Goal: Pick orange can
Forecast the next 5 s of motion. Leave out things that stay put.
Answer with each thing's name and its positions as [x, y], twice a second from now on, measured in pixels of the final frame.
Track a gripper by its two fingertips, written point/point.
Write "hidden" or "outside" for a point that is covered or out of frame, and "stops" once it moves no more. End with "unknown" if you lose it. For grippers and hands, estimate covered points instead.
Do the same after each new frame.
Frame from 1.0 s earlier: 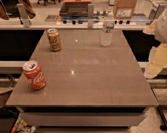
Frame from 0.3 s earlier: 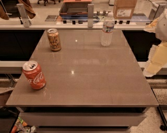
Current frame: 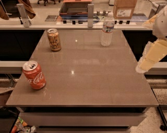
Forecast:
robot gripper: [138, 70]/[143, 25] [117, 65]/[129, 22] [98, 59]/[112, 19] [91, 57]/[105, 20] [83, 55]/[100, 20] [73, 54]/[93, 23] [64, 53]/[85, 25] [59, 49]/[78, 24] [53, 45]/[72, 22] [49, 44]/[67, 24] [46, 44]/[63, 25]

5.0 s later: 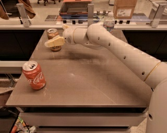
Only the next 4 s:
orange LaCroix can: [54, 40] [54, 40] [54, 40] [53, 41] [52, 41] [51, 41] [51, 41] [51, 36] [52, 29]
robot gripper: [46, 44]/[63, 25] [44, 46]/[61, 28] [43, 47]/[60, 30] [43, 43]/[53, 32] [44, 41]/[51, 34] [43, 41]/[50, 34] [43, 41]/[49, 33] [43, 36]/[49, 29] [44, 29]/[50, 21]

